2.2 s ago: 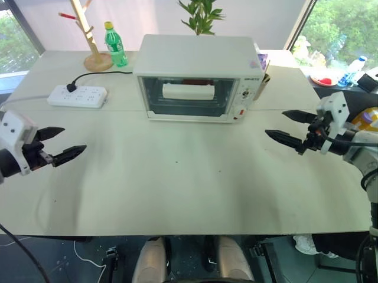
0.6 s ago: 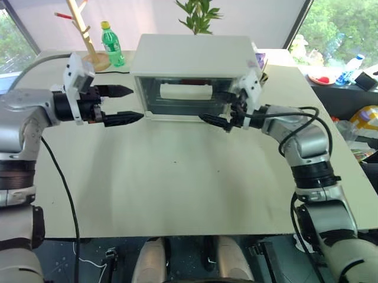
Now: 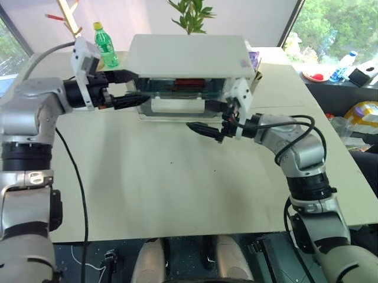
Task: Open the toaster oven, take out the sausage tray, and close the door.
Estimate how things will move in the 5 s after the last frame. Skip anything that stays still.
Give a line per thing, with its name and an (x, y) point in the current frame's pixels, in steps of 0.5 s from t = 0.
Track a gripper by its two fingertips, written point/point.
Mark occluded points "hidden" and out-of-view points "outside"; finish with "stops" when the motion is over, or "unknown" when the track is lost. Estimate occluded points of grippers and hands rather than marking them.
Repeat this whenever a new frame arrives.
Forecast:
glass oven door with white handle: (179, 106) (180, 109) (180, 112) (180, 115) (182, 127) (182, 141) stops
left gripper: (139, 76)/(151, 97) (145, 82)/(155, 99) (151, 92)/(158, 103) (157, 101)/(161, 107) (158, 118)/(160, 122) (158, 140)/(159, 141) (151, 131)/(156, 137) (142, 120)/(152, 132) (134, 110)/(148, 127) (133, 108)/(147, 125) (135, 104)/(149, 121)
right gripper: (201, 104)/(186, 124) (203, 109)/(187, 128) (205, 113)/(188, 132) (206, 117)/(189, 136) (233, 120)/(216, 139) (263, 121)/(246, 141) (237, 112)/(225, 129) (208, 104)/(202, 117) (184, 98)/(183, 107) (179, 99)/(180, 106) (179, 101)/(180, 105)

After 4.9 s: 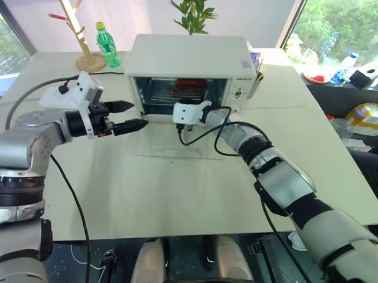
metal baking tray: (180, 91) (180, 92) (180, 96) (182, 104) (185, 112) (190, 125) (189, 141) (185, 145) (185, 145) (182, 145) (155, 145)
red sausage: (191, 83) (191, 84) (192, 88) (194, 95) (196, 102) (199, 112) (195, 126) (191, 127) (194, 129) (199, 147) (180, 147)
left gripper: (135, 105)/(149, 122) (135, 100)/(149, 117) (138, 98)/(152, 115) (143, 92)/(157, 108) (146, 96)/(157, 113) (138, 118)/(144, 129) (146, 151)/(148, 151) (163, 156)/(167, 153) (167, 158)/(169, 156) (167, 160)/(169, 158) (147, 162)/(149, 159)
right gripper: (178, 101)/(180, 104) (179, 103)/(180, 106) (180, 107)/(181, 110) (182, 115)/(183, 118) (186, 123)/(187, 126) (191, 135)/(193, 139) (192, 150)/(194, 152) (190, 154)/(191, 156) (191, 152)/(194, 159) (198, 144)/(203, 167) (218, 140)/(215, 159)

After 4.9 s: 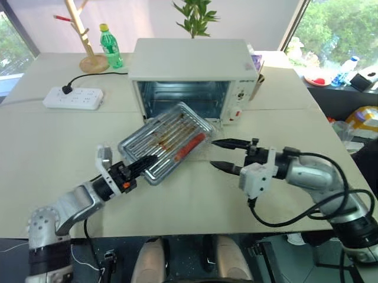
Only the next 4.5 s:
glass oven door with white handle: (182, 144) (185, 143) (185, 143) (184, 131) (188, 100) (190, 100) (191, 100) (193, 100) (190, 100) (187, 99)
metal baking tray: (167, 143) (109, 156) (50, 156) (48, 153) (84, 158) (143, 160) (183, 163) (194, 166) (191, 166) (189, 165)
red sausage: (190, 146) (139, 148) (83, 144) (77, 141) (113, 150) (170, 165) (203, 175) (210, 176) (206, 172) (204, 172)
left gripper: (157, 159)/(158, 156) (109, 174)/(110, 171) (57, 176)/(57, 173) (53, 174)/(53, 171) (83, 177)/(84, 174) (130, 176)/(132, 173) (162, 173)/(164, 171) (172, 170)/(174, 169) (157, 162)/(162, 163) (112, 154)/(120, 171)
right gripper: (211, 142)/(210, 162) (246, 131)/(237, 147) (240, 142)/(232, 154) (228, 127)/(216, 139) (231, 131)/(224, 144) (252, 140)/(241, 164) (270, 152)/(256, 175) (274, 154)/(257, 177) (270, 148)/(253, 172) (262, 143)/(249, 167)

